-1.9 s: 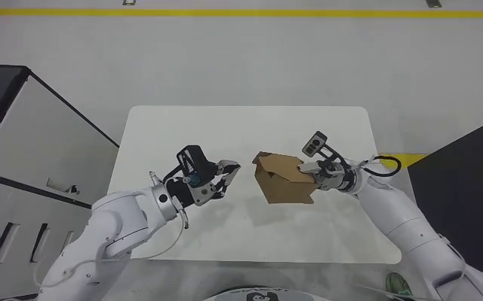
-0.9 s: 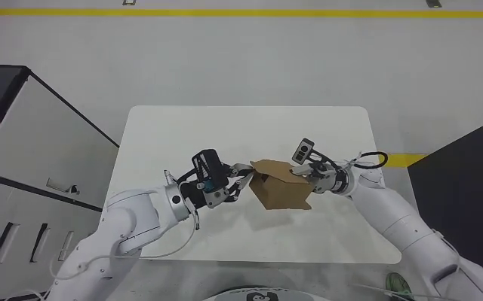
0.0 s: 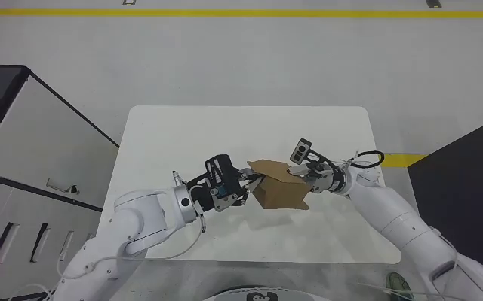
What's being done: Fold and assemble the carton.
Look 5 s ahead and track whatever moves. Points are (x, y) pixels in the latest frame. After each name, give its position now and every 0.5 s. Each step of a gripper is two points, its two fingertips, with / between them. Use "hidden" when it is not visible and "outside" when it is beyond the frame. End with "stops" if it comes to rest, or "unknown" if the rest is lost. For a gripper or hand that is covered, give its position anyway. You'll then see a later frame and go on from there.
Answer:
robot's left gripper: (263, 174)/(263, 175) (262, 171)/(262, 172) (259, 169)/(259, 170) (260, 170)/(261, 171) (260, 170)/(261, 171) (266, 175)/(266, 176) (272, 179)/(272, 180) (271, 179)/(271, 180) (272, 179)/(272, 179) (271, 179)/(271, 180) (268, 176)/(268, 177)

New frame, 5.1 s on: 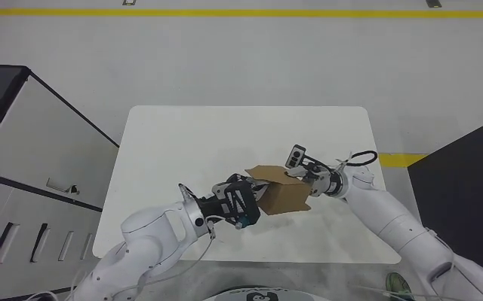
brown cardboard carton: (281, 189) (282, 185) (284, 184) (285, 185) (288, 181) (288, 182) (288, 184) (285, 184) (286, 188) (284, 192) (286, 192)
robot's left gripper: (269, 179)/(269, 179) (261, 172)/(262, 173) (240, 153)/(240, 153) (258, 166)/(258, 167) (262, 171)/(262, 172) (266, 178)/(267, 178) (266, 179)/(266, 179) (266, 182)/(266, 182) (269, 187)/(269, 188) (273, 191)/(273, 191) (271, 186)/(272, 187)
robot's right gripper: (285, 177)/(284, 178) (288, 174)/(288, 175) (291, 174)/(291, 175) (291, 177)/(290, 177) (295, 172)/(295, 173) (293, 175)/(293, 175) (294, 175)/(294, 176) (290, 177)/(290, 177) (290, 182)/(289, 182) (288, 186)/(287, 186) (289, 187)/(289, 187)

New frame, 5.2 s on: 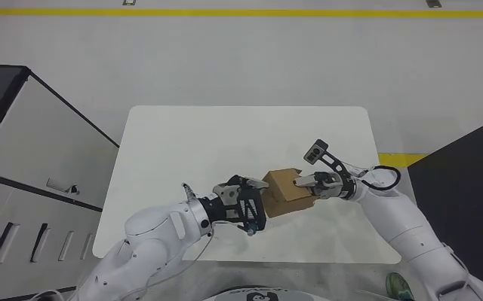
brown cardboard carton: (288, 192) (290, 188) (291, 185) (293, 185) (292, 177) (290, 166) (288, 154) (277, 156) (264, 160) (255, 164) (251, 167)
robot's left gripper: (266, 181)/(266, 181) (259, 175)/(259, 176) (242, 165)/(242, 166) (224, 161)/(224, 161) (204, 156)/(205, 156) (197, 163)/(198, 163) (187, 157)/(187, 158) (187, 161)/(187, 161) (184, 156)/(184, 156) (172, 147)/(172, 148) (155, 140)/(155, 140)
robot's right gripper: (292, 186)/(292, 186) (294, 182)/(294, 183) (303, 180)/(303, 180) (306, 178)/(305, 179) (288, 169)/(288, 169) (279, 171)/(279, 171) (277, 168)/(277, 168) (269, 167)/(269, 167) (262, 176)/(262, 175) (254, 179)/(254, 179) (253, 182)/(253, 182)

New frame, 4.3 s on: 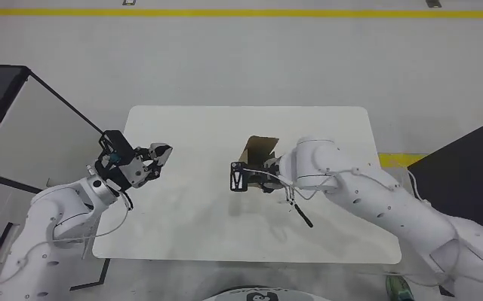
brown cardboard carton: (257, 163) (252, 166) (248, 168) (247, 169) (247, 170) (246, 171) (247, 172) stops
robot's left gripper: (172, 147)/(172, 148) (167, 144)/(167, 145) (147, 138)/(148, 138) (139, 132)/(159, 149) (130, 129)/(163, 160) stops
robot's right gripper: (256, 180)/(256, 179) (254, 179)/(254, 179) (250, 184)/(250, 184) (246, 185)/(246, 185) (245, 185)/(245, 185) (246, 186)/(246, 186) (247, 187)/(247, 187) (247, 189)/(247, 188) (244, 202)/(246, 170) (249, 203)/(258, 157) (251, 202)/(262, 157)

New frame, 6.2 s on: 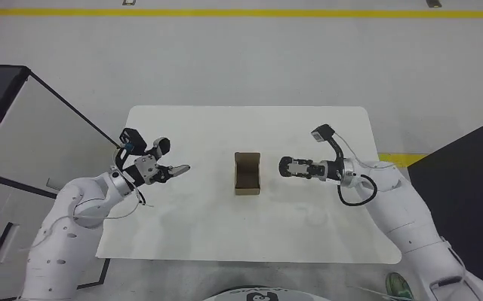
robot's left gripper: (166, 141)/(189, 170) (190, 160)/(190, 161) (219, 170)/(219, 170) (231, 174)/(231, 174) (237, 172)/(237, 172) (241, 175)/(241, 175) (242, 176)/(243, 176) (242, 176)/(242, 176) (242, 177)/(242, 177) (242, 177)/(243, 177) (246, 179)/(246, 179)
robot's right gripper: (288, 169)/(280, 167) (279, 162)/(278, 162) (272, 163)/(272, 163) (266, 168)/(266, 168) (264, 164)/(264, 164) (259, 167)/(259, 167) (258, 170)/(258, 170) (255, 170)/(255, 170) (250, 172)/(251, 172) stops

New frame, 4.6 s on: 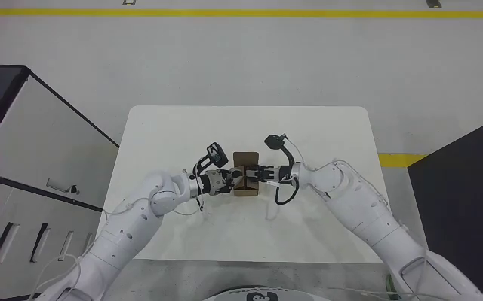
robot's left gripper: (243, 177)/(243, 177) (246, 179)/(246, 180) (246, 180)/(246, 180) (246, 180)/(246, 180) (246, 180)/(246, 180) (245, 179)/(245, 180) (245, 179)/(245, 179) (245, 179)/(245, 179) (243, 177)/(244, 177) (237, 172)/(244, 185) (228, 166)/(244, 201)
robot's right gripper: (246, 174)/(247, 174) (248, 172)/(248, 172) (247, 172)/(247, 172) (246, 173)/(246, 173) (245, 174)/(245, 174) (245, 173)/(245, 173) (245, 173)/(246, 173) (245, 173)/(245, 173) (247, 172)/(247, 172) (259, 172)/(261, 172) (270, 169)/(269, 168)

